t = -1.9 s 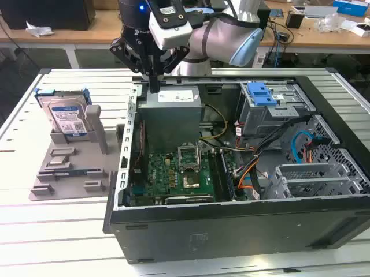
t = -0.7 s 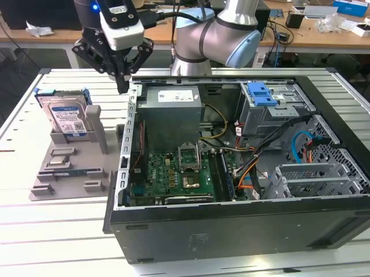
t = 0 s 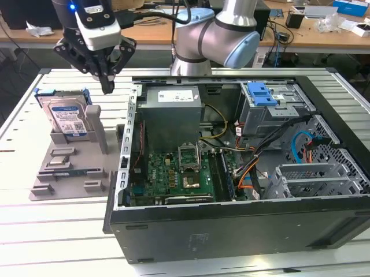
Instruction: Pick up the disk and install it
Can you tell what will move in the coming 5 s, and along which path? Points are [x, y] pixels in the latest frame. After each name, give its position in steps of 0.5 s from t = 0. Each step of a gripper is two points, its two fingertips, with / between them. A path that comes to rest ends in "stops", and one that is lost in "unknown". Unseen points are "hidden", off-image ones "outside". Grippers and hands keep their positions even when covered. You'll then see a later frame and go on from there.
black robot gripper: [106, 94]/[110, 93] [98, 94]/[102, 93] [89, 94]/[93, 93] [84, 94]/[88, 94] [78, 95]/[82, 94] [71, 94]/[76, 94] [65, 94]/[70, 93] [60, 95]/[65, 93] [54, 95]/[59, 94] [48, 96]/[52, 95] [42, 96]/[46, 95]

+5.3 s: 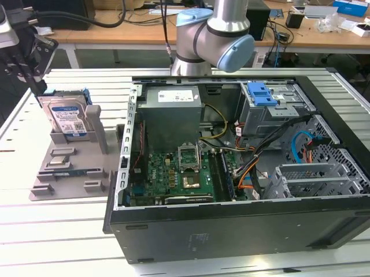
black robot gripper: [38, 96]/[42, 95] [33, 96]/[37, 94] [28, 95]/[32, 94] [23, 95]/[27, 94] [22, 93]/[26, 92] [24, 89]/[28, 87] stops

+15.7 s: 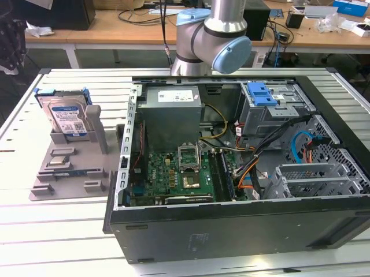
black robot gripper: [21, 85]/[23, 84] [20, 86]/[22, 84] [20, 86]/[21, 84] [19, 87]/[21, 84] [19, 87]/[21, 85] [19, 87]/[20, 85] [20, 87]/[21, 85] [22, 86]/[23, 84] [25, 85]/[26, 83] [27, 84]/[29, 81] [30, 83]/[31, 80]

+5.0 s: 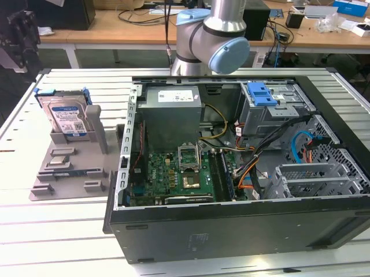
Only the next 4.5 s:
black robot gripper: [30, 83]/[31, 80] [33, 83]/[34, 81] [36, 84]/[37, 82] [38, 85]/[39, 83] [41, 87]/[42, 85] [43, 92]/[44, 90] [45, 97]/[46, 95] [48, 100]/[49, 98] [51, 106]/[52, 104] [53, 110]/[54, 108]

